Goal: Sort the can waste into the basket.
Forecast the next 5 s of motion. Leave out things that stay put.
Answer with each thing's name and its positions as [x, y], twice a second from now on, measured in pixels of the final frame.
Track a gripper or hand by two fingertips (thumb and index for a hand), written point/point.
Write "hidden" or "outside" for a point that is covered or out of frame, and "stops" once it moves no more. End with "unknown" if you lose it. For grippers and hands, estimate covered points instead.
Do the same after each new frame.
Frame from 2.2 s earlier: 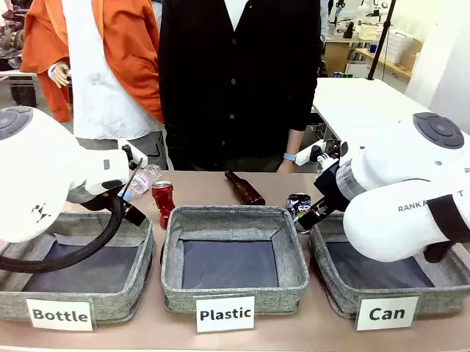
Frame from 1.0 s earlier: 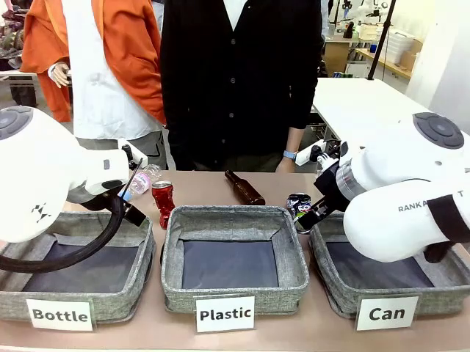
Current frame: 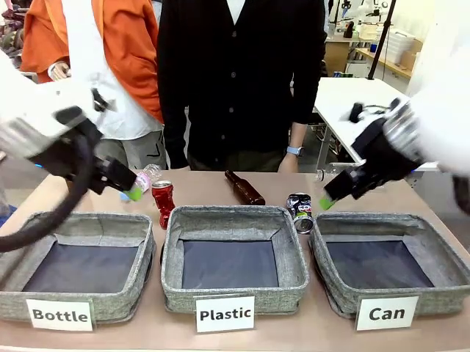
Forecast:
small plastic bottle with blue cap: [141, 182] [141, 182] [141, 182] [141, 182] [158, 176] [198, 160] [213, 169] [214, 199] [223, 237] [231, 269] [234, 275]
hand on the left: [189, 182]/[181, 189] [190, 180]/[184, 188] [187, 165]/[179, 175] [163, 167]/[147, 176] [167, 175]/[152, 185] [198, 155]/[202, 169] [209, 162]/[209, 185] [203, 182]/[189, 211] [194, 177]/[184, 196] [187, 173]/[181, 183] outside
hand on the right: [278, 175]/[283, 185] [278, 175]/[283, 186] [277, 176]/[282, 186] [276, 176]/[281, 186] [276, 176]/[280, 186] [275, 176]/[280, 187] [276, 176]/[281, 187] [276, 176]/[280, 186] [268, 176]/[273, 186] [262, 175]/[266, 186] [259, 176]/[263, 186]
robot's left gripper: [137, 197]/[105, 189] outside outside outside outside outside [63, 164]/[53, 171] [69, 162]/[62, 169] outside outside [31, 182]/[32, 179]
robot's right gripper: [351, 198]/[321, 204] [452, 172]/[439, 148] outside outside outside stops

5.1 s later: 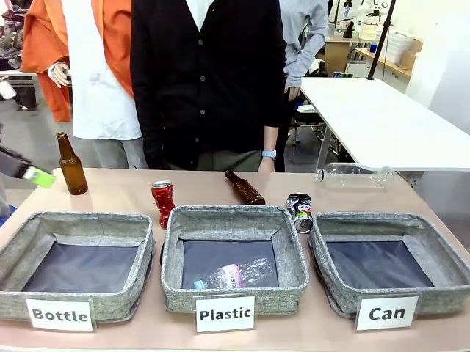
brown glass bottle: [72, 167] [72, 167] [72, 167] [72, 167] [88, 162] [109, 167] [99, 201] [88, 235] [85, 257] [92, 260] [97, 263]
hand on the left: outside outside [149, 167]/[137, 170] [99, 161]/[83, 160] [96, 162]/[79, 167] [121, 162]/[102, 167] [119, 191]/[100, 203] [118, 221]/[97, 239] [130, 227]/[111, 247] [162, 197]/[150, 212] [188, 172]/[181, 183]
hand on the right: [258, 176]/[263, 186] [260, 176]/[265, 186] [263, 176]/[268, 186] [268, 177]/[273, 187] [273, 178]/[277, 188] [277, 178]/[282, 188] [280, 177]/[284, 187] [283, 176]/[287, 186] [282, 176]/[287, 186] [278, 177]/[282, 187] [274, 178]/[278, 188]
robot's left gripper: [50, 183]/[50, 176] [97, 192]/[95, 174] [101, 192]/[99, 174] [104, 189]/[105, 170] [19, 173]/[33, 149] outside outside outside outside outside [57, 166]/[64, 137]

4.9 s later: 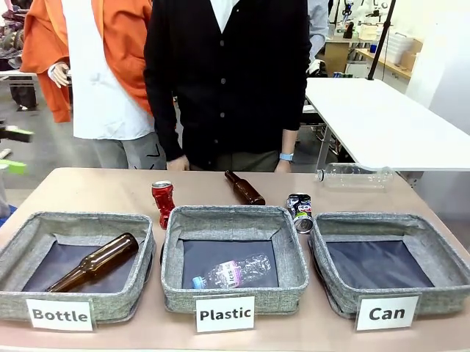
crushed red can: [164, 205] [164, 205] [164, 205] [164, 205] [164, 205] [164, 205] [166, 205] [166, 205] [166, 205] [158, 198] [143, 186]
large clear plastic bottle: [355, 176] [355, 176] [355, 176] [355, 176] [355, 176] [355, 176] [355, 176] [353, 179] [326, 164] [300, 166] [280, 182]
hand on the right: [274, 178]/[278, 188] [274, 177]/[278, 187] [273, 176]/[277, 186] [275, 174]/[279, 185] [278, 173]/[283, 183] [291, 166]/[301, 174] [327, 148]/[354, 155] [331, 166]/[362, 183] [331, 162]/[323, 176] [321, 166]/[293, 181] [305, 178]/[277, 200]
robot's left gripper: [30, 168]/[37, 137] [120, 181]/[127, 157] [124, 195]/[135, 179] [127, 192]/[136, 174] [146, 200]/[151, 181] [151, 206]/[156, 188] [155, 211]/[162, 194] [159, 215]/[168, 199] [164, 218]/[174, 203] [175, 213]/[182, 204] [176, 213]/[182, 205]

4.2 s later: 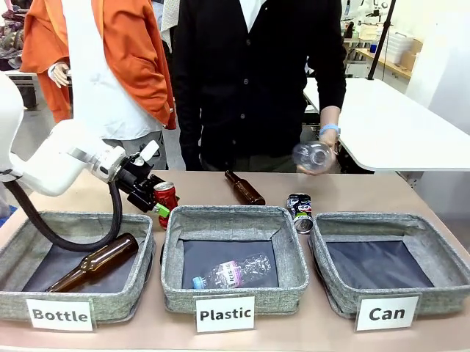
small plastic bottle with blue cap: [233, 273] [233, 273] [233, 273] [235, 273] [244, 273] [253, 267] stops
crushed red can: [167, 205] [152, 193] [137, 181] [105, 171] [52, 180] [58, 176] [181, 164] [298, 164] [376, 200] [378, 205] [389, 240]
large clear plastic bottle: [313, 156] [292, 172] [272, 188] [252, 208] [228, 241] [215, 256] stops
hand on the right: [330, 158]/[303, 170] [314, 171]/[287, 189] [298, 183]/[271, 207] [288, 188]/[261, 216] [286, 175]/[260, 195] [283, 163]/[260, 175] outside outside outside outside outside
robot's left gripper: [168, 216]/[178, 202] [180, 211]/[181, 209] [173, 208]/[178, 202] [114, 175]/[115, 174] [55, 194]/[56, 193] [58, 192]/[59, 191] [166, 163]/[167, 162] [332, 176]/[332, 175] [398, 225]/[398, 223] [400, 227]/[398, 221] [404, 239]/[401, 226]

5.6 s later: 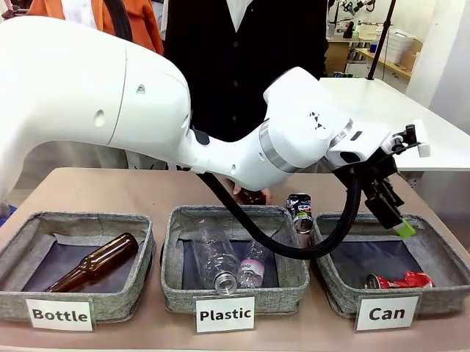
dark brown glass bottle: [249, 190] hidden [239, 141] [230, 137] [213, 147] [177, 163] [81, 219] [63, 256] [64, 263] stops
hand on the left: outside outside [214, 145]/[214, 155] [232, 130]/[229, 153] [221, 134]/[210, 158] [186, 148]/[166, 170] [88, 212]/[59, 220] [86, 239]/[57, 261] [146, 184]/[132, 198] outside outside
hand on the right: [236, 192]/[268, 203] outside [249, 140]/[241, 154] [246, 139]/[230, 154] [257, 147]/[250, 161] [280, 169]/[284, 179] outside outside [278, 174]/[283, 184] [271, 176]/[276, 186] [273, 177]/[278, 187]
robot's left gripper: [414, 239]/[407, 210] [426, 218]/[415, 191] [369, 161]/[356, 142] [264, 144]/[259, 139] [202, 120]/[205, 129] [233, 146]/[234, 155] [354, 202]/[338, 201] [339, 185]/[324, 186] [275, 155]/[267, 165] [102, 128]/[113, 149] [11, 136]/[35, 165]
robot's right gripper: outside outside outside outside outside outside outside outside outside [462, 168]/outside [424, 170]/[456, 107]

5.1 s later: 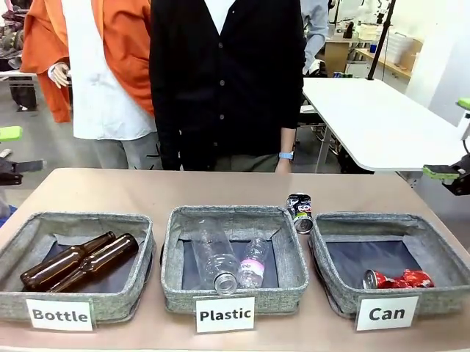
hand on the right: [275, 177]/[279, 187] [277, 178]/[281, 189] [280, 178]/[284, 189] [285, 179]/[289, 189] [290, 179]/[294, 189] [291, 178]/[295, 188] outside outside outside outside outside
robot's left gripper: [19, 136]/[41, 164] [28, 135]/[49, 162] stops
robot's right gripper: [430, 168]/[465, 103] [434, 166]/outside [423, 190]/[439, 130] [363, 202]/[329, 175] [392, 198]/[349, 186] [376, 187]/[335, 177] [336, 185]/[300, 183] [318, 211]/[286, 209] [314, 221]/[283, 219] [305, 223]/[295, 222] [302, 223]/[298, 223]

